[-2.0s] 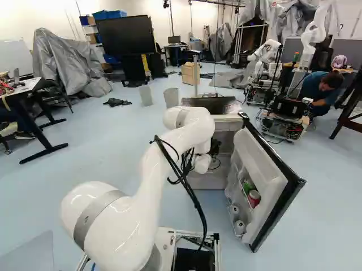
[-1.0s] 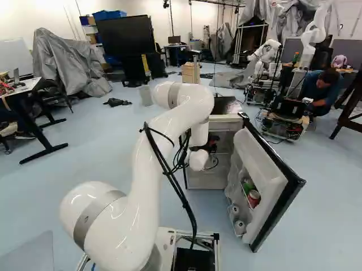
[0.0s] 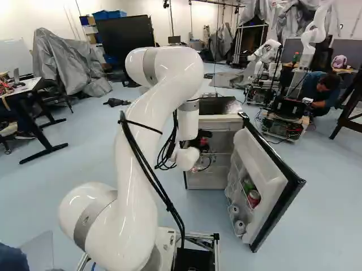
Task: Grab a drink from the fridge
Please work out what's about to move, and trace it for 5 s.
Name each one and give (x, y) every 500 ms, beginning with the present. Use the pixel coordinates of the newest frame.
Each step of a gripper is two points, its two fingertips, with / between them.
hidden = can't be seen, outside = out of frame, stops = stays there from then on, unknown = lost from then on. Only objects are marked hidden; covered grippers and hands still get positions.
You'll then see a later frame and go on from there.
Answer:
red soda can: (204, 143) (201, 142) (198, 139) (198, 134) (198, 128) (198, 124) (198, 120) (197, 116) (197, 112) (197, 109) (198, 106)
robot gripper: (199, 143)/(209, 145) (196, 142)/(206, 144) (194, 139)/(204, 141) (194, 133)/(204, 135) (193, 126)/(204, 129) (193, 123)/(204, 125) (193, 119)/(204, 121) (193, 115)/(204, 117) (193, 112)/(204, 114) (193, 108)/(204, 111) (194, 105)/(204, 108)

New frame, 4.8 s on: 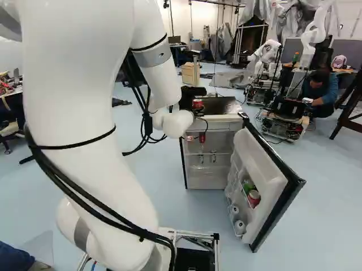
robot gripper: (193, 106)/(204, 108) (195, 104)/(205, 106) (197, 103)/(207, 105) (199, 103)/(210, 105) (199, 105)/(211, 107) (199, 105)/(216, 108) (199, 106)/(220, 109) (202, 107)/(226, 112) (212, 108)/(237, 116) (225, 110)/(248, 120) (238, 110)/(260, 123)

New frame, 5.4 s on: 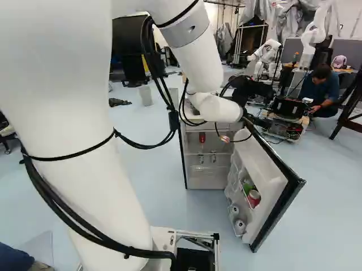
black mini fridge door: (262, 184) (262, 184) (262, 184) (262, 184) (262, 184) (262, 184) (262, 184) (262, 184) (262, 184) (258, 185) (252, 186)
robot gripper: (249, 110)/(270, 125) (258, 111)/(277, 130) (267, 113)/(284, 135) (274, 116)/(288, 142) (275, 122)/(288, 151) (271, 125)/(288, 154) (264, 128)/(287, 156) (264, 129)/(285, 159) (266, 130)/(285, 161) (263, 134)/(280, 164) (260, 138)/(273, 167)

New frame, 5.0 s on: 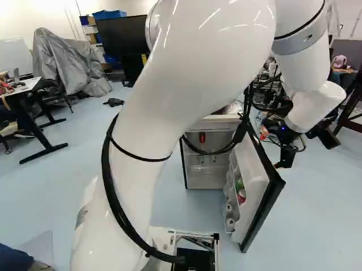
black mini fridge door: (252, 186) (243, 185) (227, 179) (221, 175) (216, 171) (214, 168) (212, 165) (211, 162) stops
robot gripper: (260, 138)/(273, 167) (253, 140)/(264, 168) (245, 138)/(256, 164) (238, 135)/(249, 160) (232, 140)/(243, 164) (229, 149)/(246, 171) (226, 160)/(251, 179) (224, 169)/(255, 183) (221, 169)/(255, 172) (215, 162)/(246, 157) (209, 156)/(237, 148)

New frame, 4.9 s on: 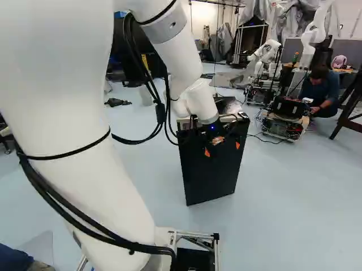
black mini fridge door: (211, 161) (211, 161) (211, 161) (211, 161) (211, 160) (211, 159) (211, 157) (211, 155) stops
robot gripper: (209, 157)/(238, 149) (208, 154)/(234, 145) (206, 150)/(231, 142) (205, 147)/(230, 138) (205, 144)/(229, 135) (205, 141)/(228, 132) (205, 139)/(227, 130) (205, 137)/(227, 128) (205, 137)/(227, 128) (203, 140)/(226, 132) (199, 140)/(222, 132)

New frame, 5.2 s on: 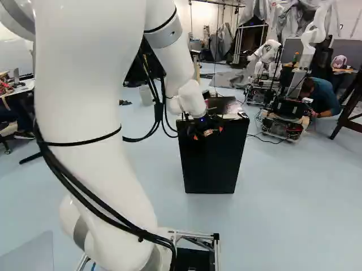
robot gripper: (197, 139)/(221, 132) (190, 132)/(216, 125) (186, 119)/(213, 117) (189, 108)/(212, 109) (193, 103)/(213, 102) (194, 102)/(213, 104) (193, 103)/(213, 107) (194, 103)/(214, 106) (196, 104)/(215, 107) (198, 103)/(214, 106) (199, 103)/(212, 105)

